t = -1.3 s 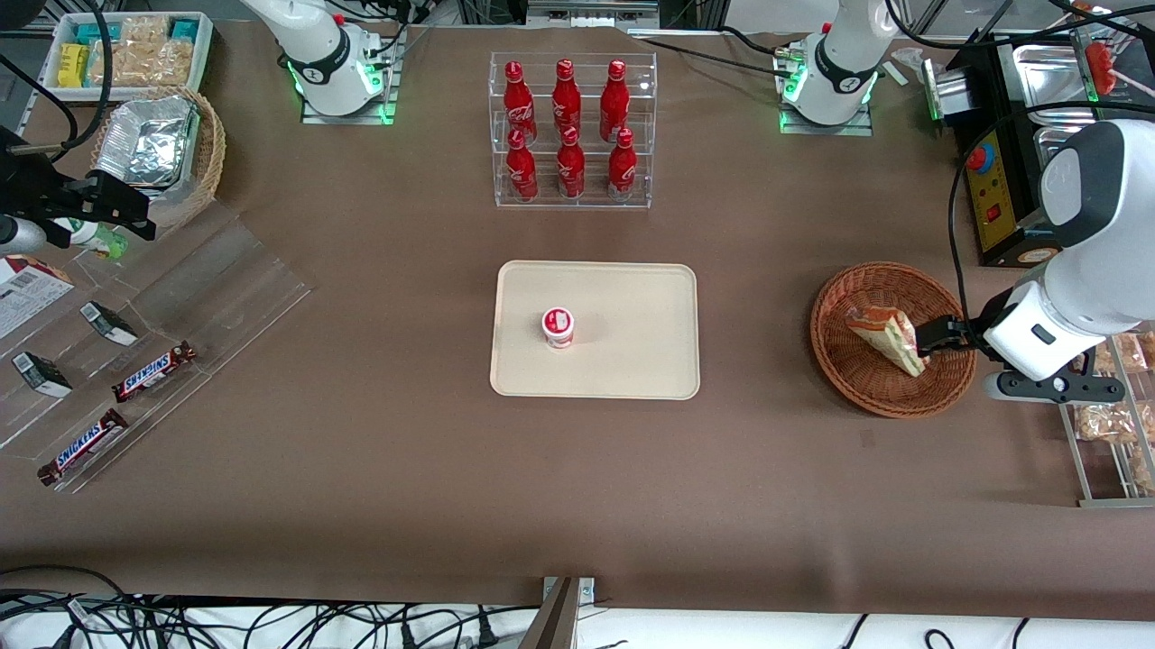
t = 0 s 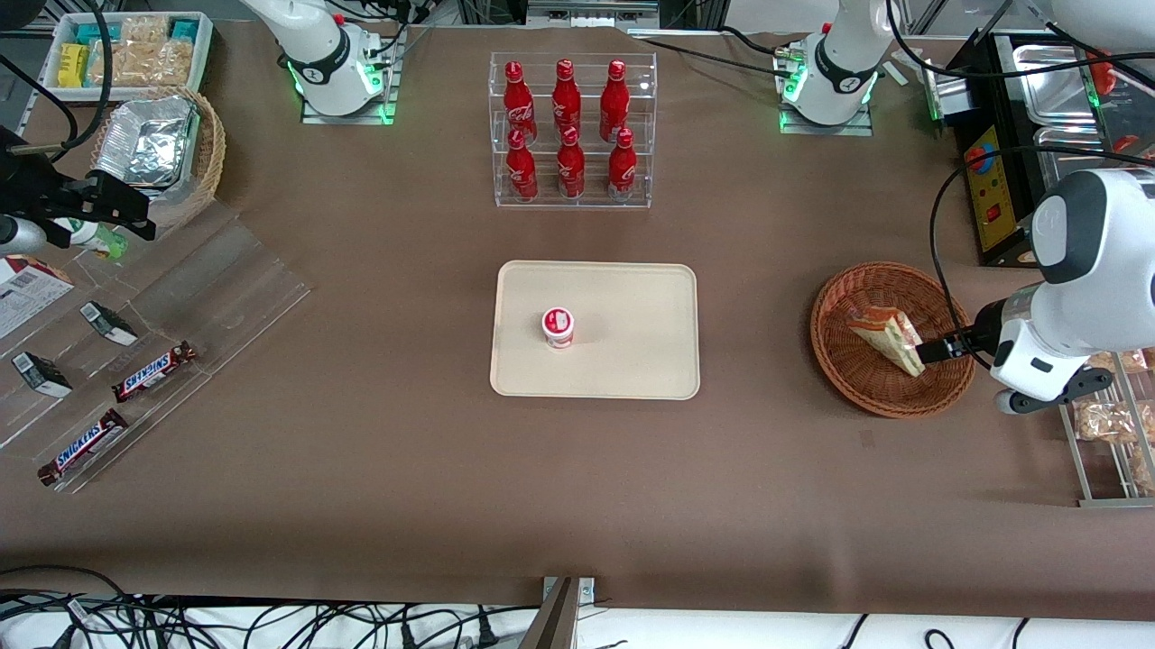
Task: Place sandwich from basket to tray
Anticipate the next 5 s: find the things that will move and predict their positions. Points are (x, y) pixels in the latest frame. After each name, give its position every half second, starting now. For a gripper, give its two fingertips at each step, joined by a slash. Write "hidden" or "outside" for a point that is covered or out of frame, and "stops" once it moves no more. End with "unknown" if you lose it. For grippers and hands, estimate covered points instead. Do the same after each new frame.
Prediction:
wrapped triangular sandwich: (890, 337) (890, 337) (890, 337) (890, 337) (890, 337) (885, 336) (843, 334) (768, 330) (693, 327) (670, 327) (656, 328)
gripper: (921, 352)/(976, 334) (909, 364)/(950, 331) (889, 350)/(925, 317) (880, 343)/(914, 310) (884, 337)/(899, 322) (874, 336)/(888, 323) (878, 320)/(898, 309) (774, 298)/(796, 293) (681, 298)/(702, 298) (641, 299)/(661, 300) (636, 308)/(655, 309)

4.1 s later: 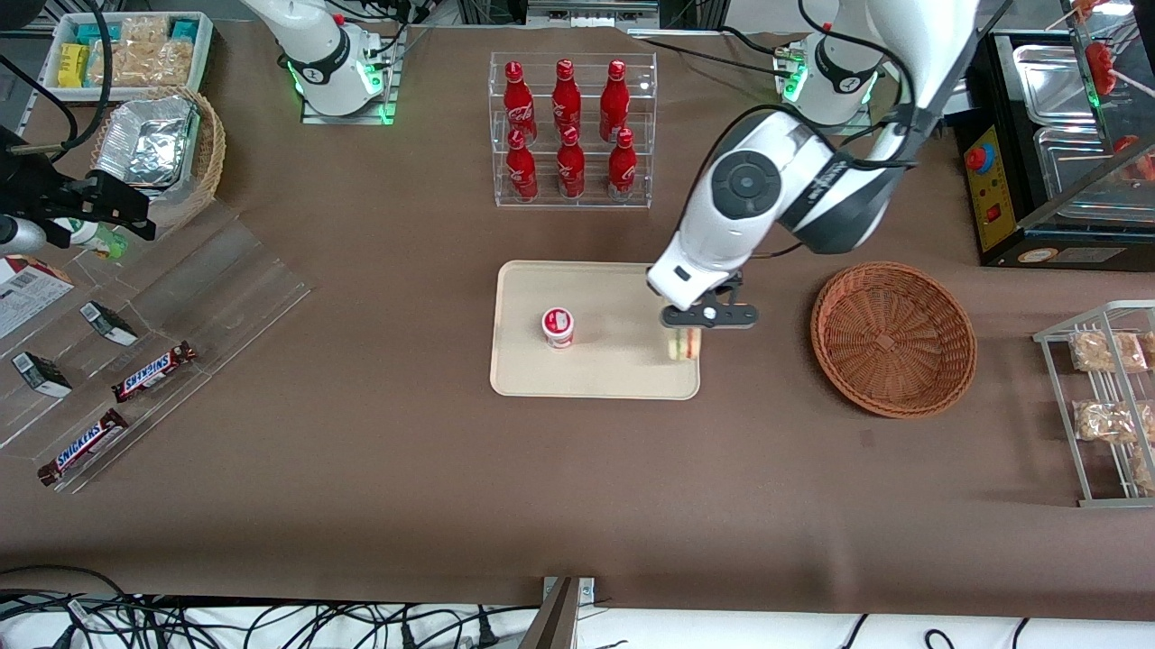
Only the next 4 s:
wrapped triangular sandwich: (682, 326) (668, 327) (654, 328) (644, 328) stops
gripper: (669, 297)/(690, 297) (639, 302)/(659, 302) (635, 308)/(654, 309) (634, 310)/(655, 311) (621, 312)/(669, 313) (649, 320)/(704, 312) (724, 346)/(784, 333) (775, 359)/(838, 347) (853, 374)/(915, 369)

